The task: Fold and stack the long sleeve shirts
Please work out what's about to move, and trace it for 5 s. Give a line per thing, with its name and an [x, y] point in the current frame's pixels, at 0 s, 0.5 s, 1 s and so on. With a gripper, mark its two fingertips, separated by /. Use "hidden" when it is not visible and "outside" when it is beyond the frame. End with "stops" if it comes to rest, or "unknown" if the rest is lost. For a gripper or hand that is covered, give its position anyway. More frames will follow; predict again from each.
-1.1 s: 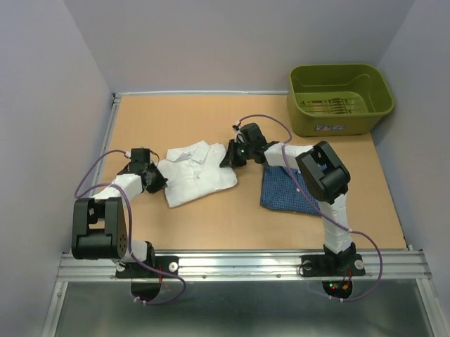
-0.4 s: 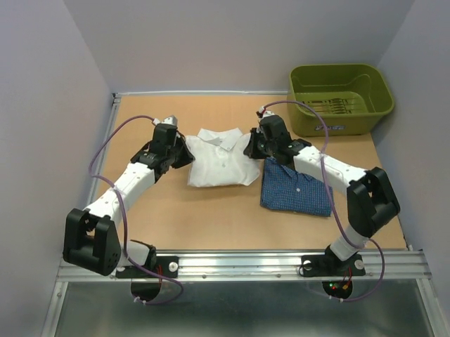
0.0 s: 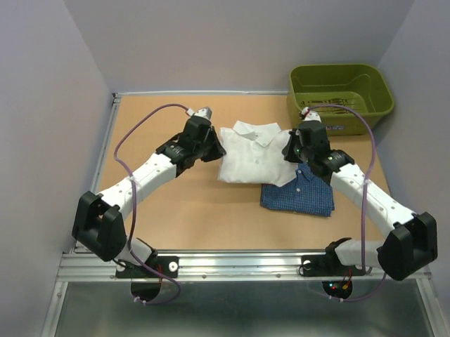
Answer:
white folded shirt: [256, 154] [292, 170] [299, 179] [301, 182] [301, 183] [301, 183] [301, 183] [301, 183] [305, 182] [323, 176] [341, 168]
blue checked folded shirt: [297, 186] [297, 186] [297, 186] [297, 186] [297, 186] [297, 186] [297, 186] [297, 186] [301, 184] [319, 178] [337, 170]
robot's left gripper: [225, 152]/[225, 152] [264, 166]/[264, 166] [267, 175]/[267, 175] [271, 177]/[271, 177] [259, 181]/[274, 179] [277, 160]/[284, 159] [269, 179]/[279, 178] [255, 176]/[276, 173] [266, 193]/[275, 191] [298, 185]/[304, 184] [323, 182]/[332, 178]
robot's right gripper: [285, 150]/[285, 150] [325, 168]/[325, 168] [332, 178]/[332, 178] [333, 182]/[334, 183] [327, 174]/[346, 184] [324, 161]/[338, 168] [325, 177]/[339, 187] [318, 160]/[339, 169] [312, 161]/[332, 168] [309, 159]/[329, 166] [309, 159]/[329, 166]

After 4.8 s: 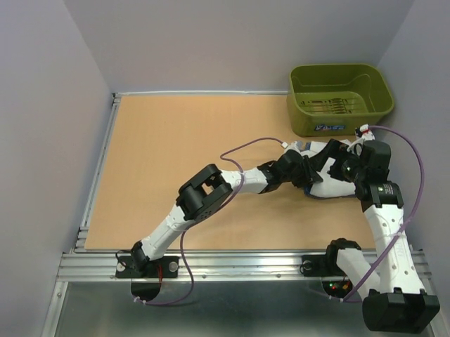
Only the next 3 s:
robot's left gripper: [317, 182]/[323, 180] [310, 189]/[320, 184] [298, 189]/[308, 185] [243, 151]/[265, 146] [141, 166]/[161, 156] [110, 186]/[124, 175] [110, 189]/[124, 178]
robot's right gripper: [309, 159]/[328, 166] [309, 159]/[329, 166] [310, 159]/[329, 165] [339, 145]/[364, 155] [371, 163]/[400, 173] [384, 186]/[416, 196] [376, 185]/[408, 193]

